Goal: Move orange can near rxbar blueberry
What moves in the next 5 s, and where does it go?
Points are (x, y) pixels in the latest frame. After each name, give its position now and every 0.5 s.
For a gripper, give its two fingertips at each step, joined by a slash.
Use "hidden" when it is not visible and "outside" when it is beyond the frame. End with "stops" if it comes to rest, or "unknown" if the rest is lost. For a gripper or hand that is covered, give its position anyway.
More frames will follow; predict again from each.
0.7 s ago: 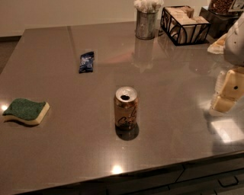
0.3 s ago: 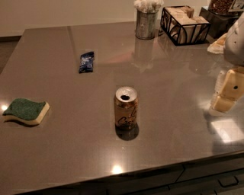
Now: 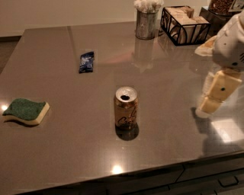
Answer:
orange soda can: (126, 108) (126, 108) (126, 108) (126, 108) (126, 108) (125, 107) (120, 98) (109, 83) (99, 72) (92, 65) (91, 60)
robot gripper: (201, 114)/(196, 52) (172, 122)/(168, 59) (146, 129)/(143, 67) (132, 131)/(130, 71) (123, 124)/(123, 79) (120, 113)/(119, 87) (115, 102)/(113, 81) (103, 85)/(103, 66) (91, 73)/(93, 55) (83, 65)/(86, 49) (82, 60)/(86, 46)

